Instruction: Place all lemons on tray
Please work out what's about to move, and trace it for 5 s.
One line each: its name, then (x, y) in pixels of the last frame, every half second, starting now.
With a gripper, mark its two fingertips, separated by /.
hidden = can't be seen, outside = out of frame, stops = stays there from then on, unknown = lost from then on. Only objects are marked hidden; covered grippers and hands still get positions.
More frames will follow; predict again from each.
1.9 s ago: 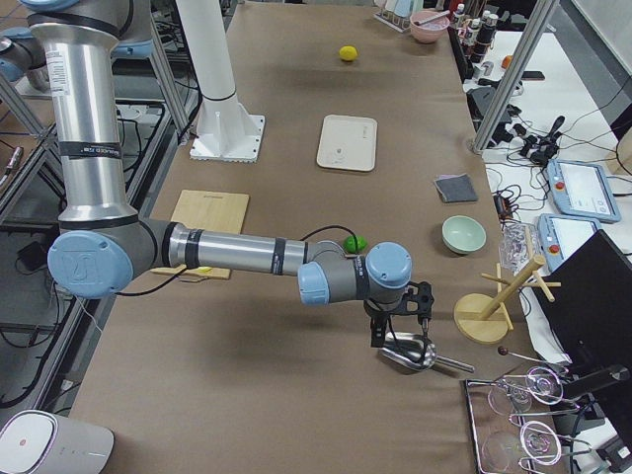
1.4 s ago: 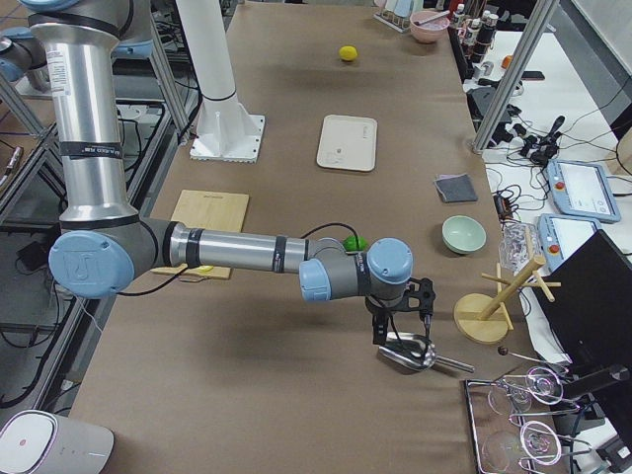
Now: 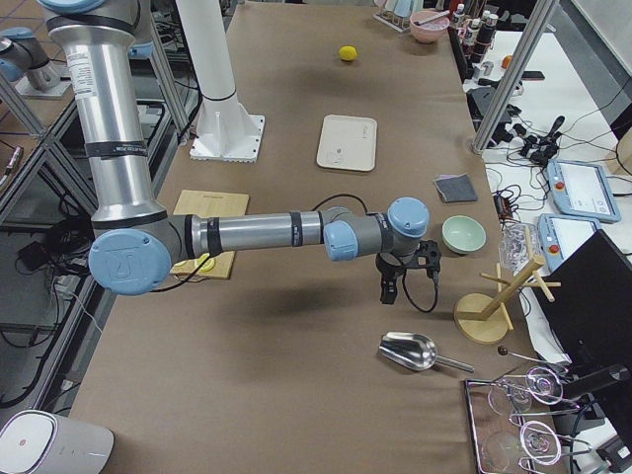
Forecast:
green lime: hidden (354, 244) (354, 244) (354, 244) (354, 244) (354, 244) (354, 244) (355, 244) (361, 240) (367, 237) (379, 213)
robot's left gripper: outside outside/(370, 4) (365, 12)/(367, 21) (360, 28)/(363, 36) (354, 37)/(357, 46) (355, 41)/(357, 50) (356, 45)/(359, 54) (351, 50)/(354, 58) (346, 50)/(347, 57) stops
robot's right gripper: (383, 270)/(384, 300) (391, 250)/(392, 277) (390, 235)/(393, 260) (384, 229)/(386, 253) (377, 228)/(378, 251) (368, 230)/(370, 253) (362, 231)/(363, 253) (355, 232)/(356, 254) (355, 239)/(355, 252) (367, 233)/(367, 247) (380, 209)/(380, 222)

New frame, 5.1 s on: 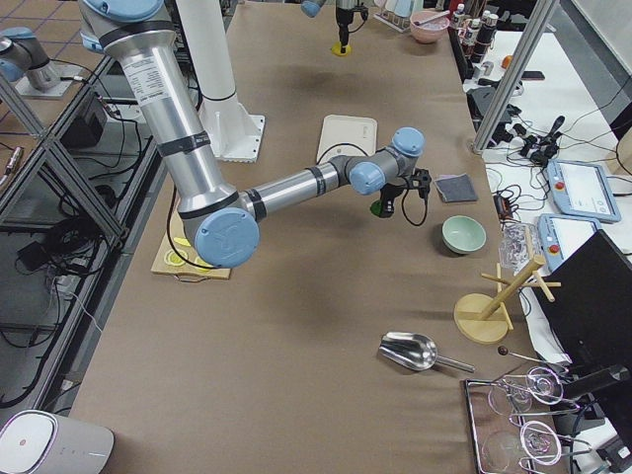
yellow lemon: (341, 48) (352, 48) (362, 49) (357, 65) (353, 80) (350, 90) hidden hidden (342, 120) stops
green lime: (381, 208) (378, 182) (374, 158) (367, 155) (360, 153) stops
robot's left gripper: (343, 48)/(344, 53) (357, 41)/(359, 47) (363, 49)/(365, 57) (358, 66)/(362, 74) (354, 81)/(358, 89) (348, 94)/(353, 102) (344, 106)/(348, 113) (343, 113)/(346, 120) (341, 111)/(345, 121) (342, 97)/(346, 107) (355, 68)/(358, 78)
robot's right gripper: (382, 203)/(382, 217) (384, 176)/(383, 187) (374, 154)/(373, 165) (361, 148)/(360, 158) (356, 148)/(355, 157) (357, 146)/(356, 158) (366, 136)/(365, 154) (382, 146)/(381, 165) (391, 182)/(393, 205) (384, 227)/(388, 254) (373, 265)/(375, 296)

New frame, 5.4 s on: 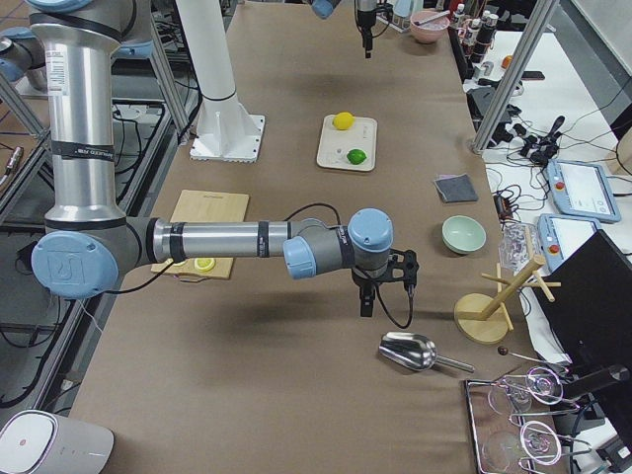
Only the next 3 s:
robot's left gripper: (366, 49)/(368, 59) (369, 26)/(371, 36) (362, 14)/(365, 21) (355, 9)/(359, 14) outside/(357, 2) outside outside

